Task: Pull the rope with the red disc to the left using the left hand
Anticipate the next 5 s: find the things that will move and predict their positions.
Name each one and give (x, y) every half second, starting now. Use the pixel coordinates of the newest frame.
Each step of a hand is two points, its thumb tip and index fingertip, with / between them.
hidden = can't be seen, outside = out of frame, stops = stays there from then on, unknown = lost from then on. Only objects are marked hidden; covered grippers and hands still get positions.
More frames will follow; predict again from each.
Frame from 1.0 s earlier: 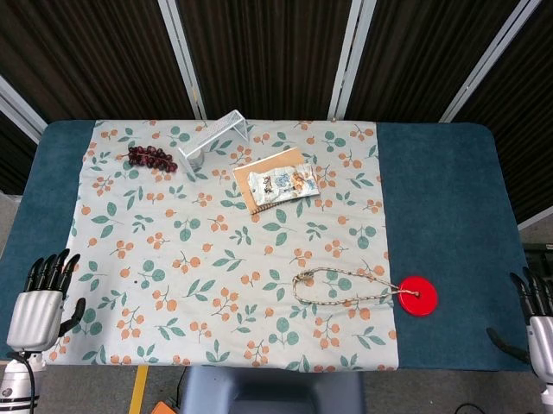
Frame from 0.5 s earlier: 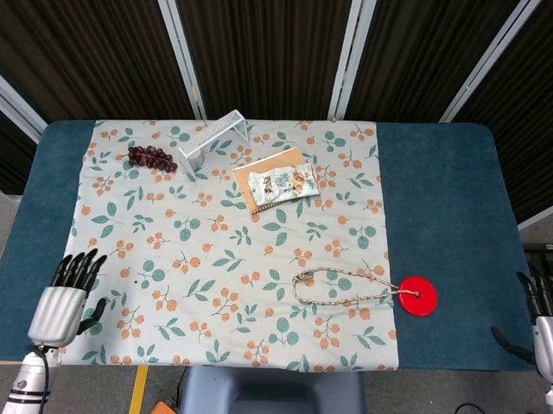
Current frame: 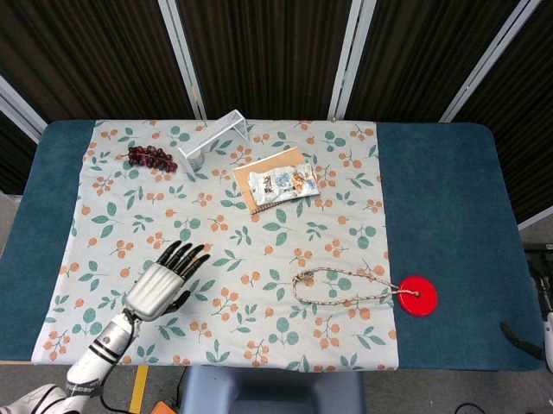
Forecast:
red disc: (417, 296) (417, 296) (417, 296) (417, 296) (417, 296) (417, 296) (402, 293) (366, 288) (257, 276) (173, 268) (140, 266)
braided rope loop: (347, 287) (347, 287) (347, 287) (347, 287) (347, 288) (345, 288) (335, 291) (300, 283) (186, 265) (96, 250) (75, 247)
left robot hand: (188, 292)/(208, 256) (238, 298)/(266, 268) (268, 298)/(296, 274) (285, 292)/(305, 277) (292, 288)/(299, 282) (290, 287)/(293, 283) (282, 289)/(285, 285) (248, 274)/(253, 268) (128, 251)/(132, 246) outside (22, 226)/(22, 216)
right robot hand: (501, 323)/(531, 270) (507, 326)/(539, 276) (514, 327)/(549, 280) (517, 327)/(551, 281) (520, 328)/(551, 283) (519, 327)/(551, 282) (516, 327)/(551, 280) (514, 326)/(549, 278) (509, 324)/(541, 274) (506, 323)/(537, 271) (503, 323)/(532, 270)

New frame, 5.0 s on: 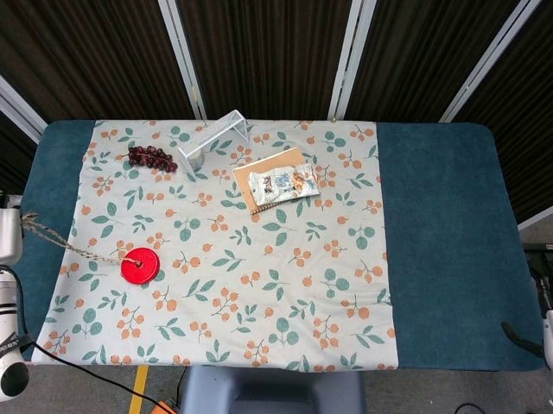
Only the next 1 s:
braided rope loop: (75, 247) (109, 257) (114, 257)
left robot hand: (22, 226)/(22, 216) (105, 235)/(111, 226) (90, 271)/(91, 226)

